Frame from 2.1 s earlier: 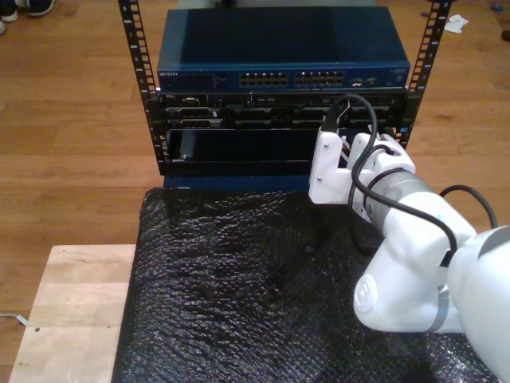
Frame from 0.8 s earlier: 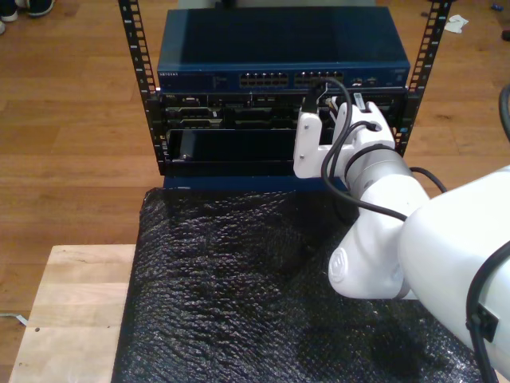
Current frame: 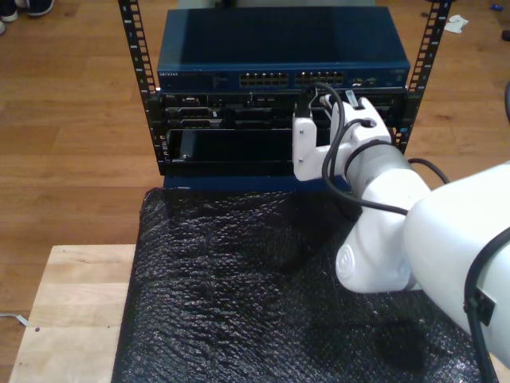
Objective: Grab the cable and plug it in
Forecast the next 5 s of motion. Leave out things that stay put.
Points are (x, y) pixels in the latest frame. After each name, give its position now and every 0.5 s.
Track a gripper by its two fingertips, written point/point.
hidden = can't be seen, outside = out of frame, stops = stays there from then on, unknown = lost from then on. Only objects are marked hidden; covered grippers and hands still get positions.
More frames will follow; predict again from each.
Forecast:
orange ethernet cable: (407, 192) (406, 185) (409, 184) (414, 180) (418, 180) (418, 183) (416, 184) (414, 183) (412, 182) stops
robot's right gripper: (338, 108)/(338, 102) (335, 102)/(335, 96) (343, 94)/(343, 89) (357, 88)/(358, 83) (361, 89)/(361, 84) (365, 93)/(366, 89) (360, 91)/(361, 87) (355, 91)/(356, 86) (351, 92)/(352, 88) (347, 91)/(348, 86) (345, 90)/(346, 85)

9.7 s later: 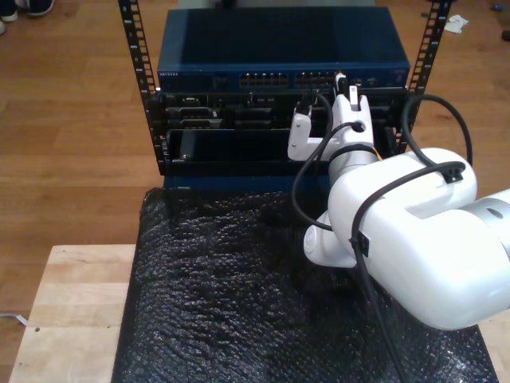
orange ethernet cable: (410, 179) (411, 178) (413, 175) (415, 168) (429, 154) (424, 163) (415, 175) stops
robot's right gripper: (345, 89)/(346, 84) (345, 86)/(346, 82) (344, 97)/(349, 82) (347, 107)/(353, 85) (386, 126)/(388, 87) (449, 156)/(441, 111) outside outside outside outside outside

